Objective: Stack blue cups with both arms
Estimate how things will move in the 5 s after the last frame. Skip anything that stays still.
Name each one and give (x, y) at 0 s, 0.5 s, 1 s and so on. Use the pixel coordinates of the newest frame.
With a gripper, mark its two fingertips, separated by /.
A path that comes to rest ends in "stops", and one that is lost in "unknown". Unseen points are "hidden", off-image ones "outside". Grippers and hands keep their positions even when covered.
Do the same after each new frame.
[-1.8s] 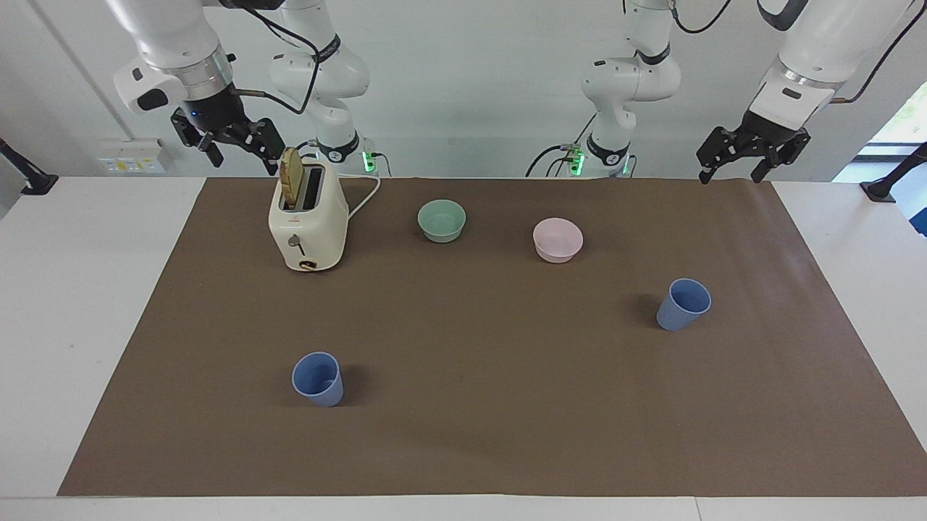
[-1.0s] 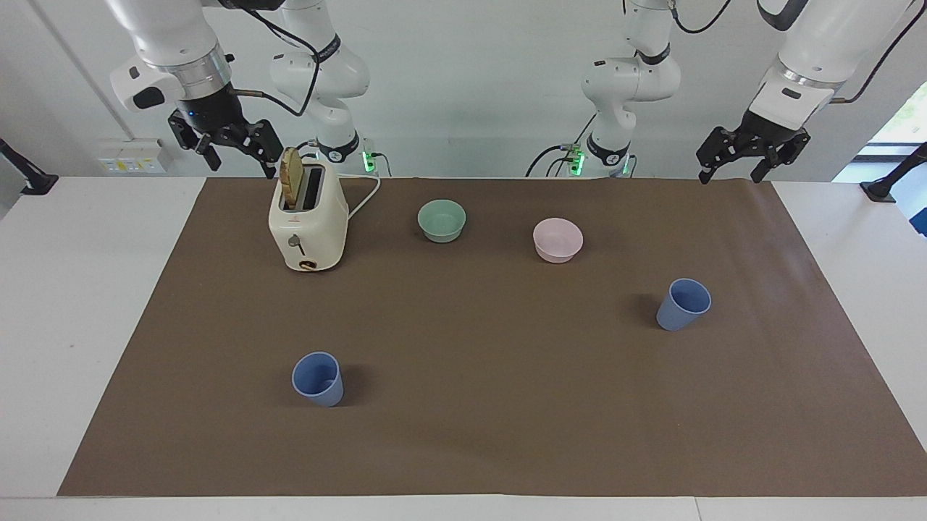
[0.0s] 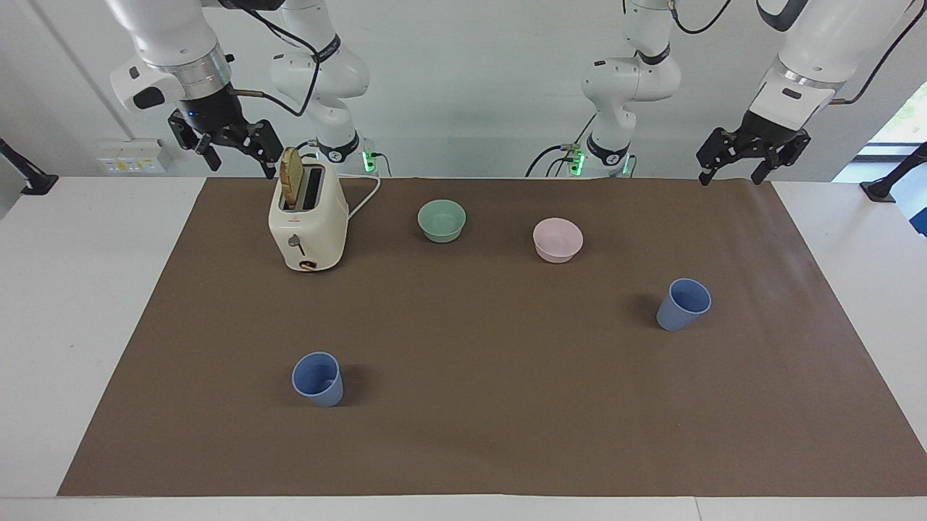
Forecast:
blue cup: (684, 304) (684, 304) (684, 304) (684, 304) (684, 304) (684, 304) (684, 304) (684, 304) (690, 304) (660, 301) (564, 290)
robot's left gripper: (707, 181)/(755, 180) (703, 182)/(751, 181) (705, 187)/(754, 186) (722, 234)/(767, 229) (715, 273)/(754, 265) (698, 296)/(731, 284) (689, 299)/(721, 287) (689, 301)/(711, 293) (710, 302)/(712, 301) (691, 295)/(692, 295) (572, 275)/(574, 274)

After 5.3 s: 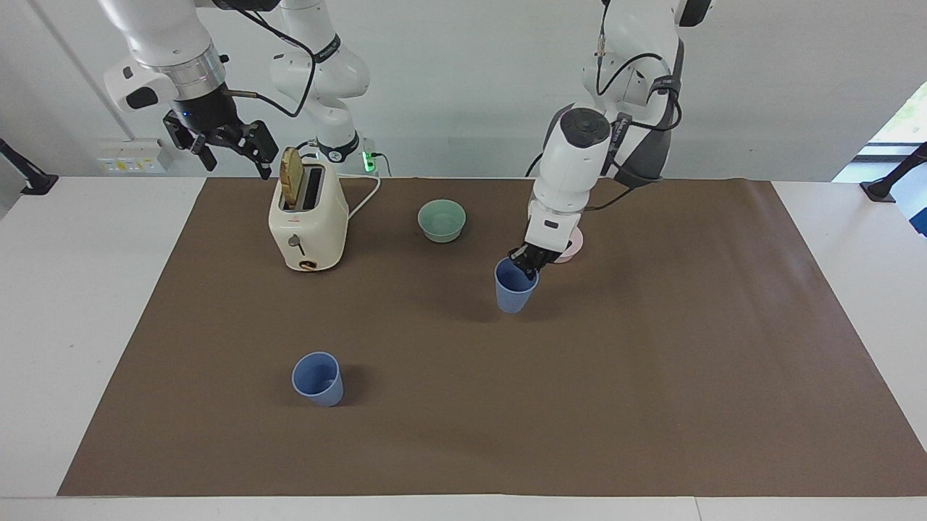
blue cup: (514, 285) (504, 302) (499, 308) stops
robot's left gripper: (531, 278)/(533, 278) (519, 296)/(520, 296) (511, 303)/(513, 303) (517, 308)/(549, 298) (624, 282)/(667, 275) (679, 248)/(725, 245) (697, 215)/(746, 214) (698, 208)/(746, 206) (709, 191)/(759, 190) stops
robot's right gripper: (216, 168)/(266, 176) (212, 167)/(262, 176) (205, 168)/(255, 177) (204, 171)/(255, 179) (205, 172)/(256, 179) (208, 182)/(260, 189) (228, 244)/(280, 248) (234, 313)/(284, 317) (251, 351)/(299, 354) (272, 366)/(318, 368) (276, 371)/(318, 372)

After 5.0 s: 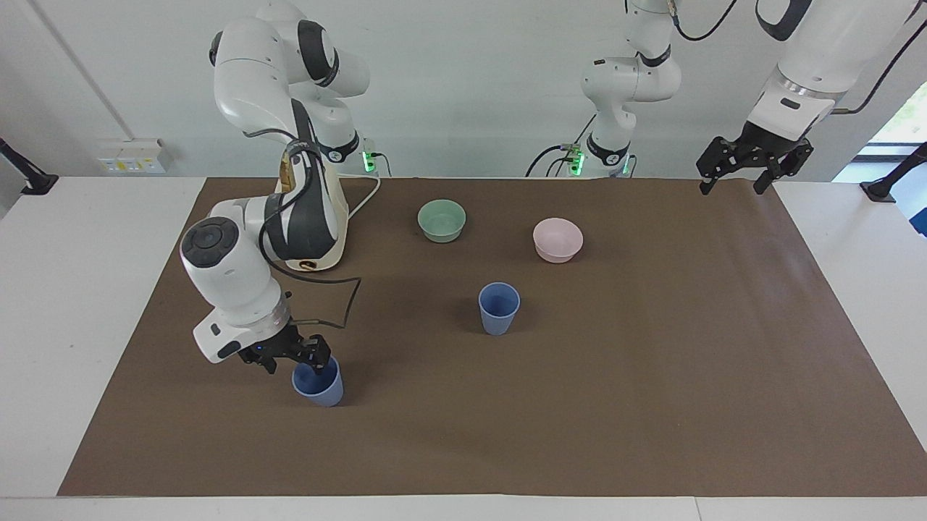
blue cup: (317, 378) (317, 378) (318, 378) (330, 360) (361, 314) (417, 286) (474, 277) (503, 281) (507, 286) (506, 288) (501, 298)
robot's right gripper: (276, 370)/(318, 372) (285, 374)/(314, 375) (299, 376)/(302, 376) (292, 367)/(294, 367) (327, 307)/(330, 307) (398, 277)/(401, 277) (455, 267)/(457, 267) (486, 273)/(488, 273) (486, 281)/(488, 281) (485, 282)/(488, 282) (478, 287)/(495, 287)

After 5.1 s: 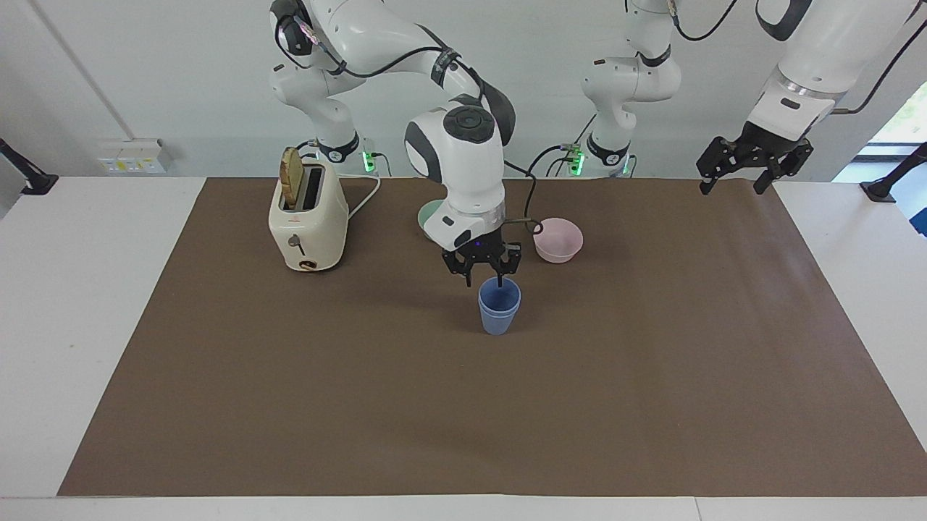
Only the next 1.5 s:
robot's right gripper: (473, 285)/(498, 286) (359, 247)/(408, 253) (238, 182)/(289, 189) (235, 162)/(288, 167)

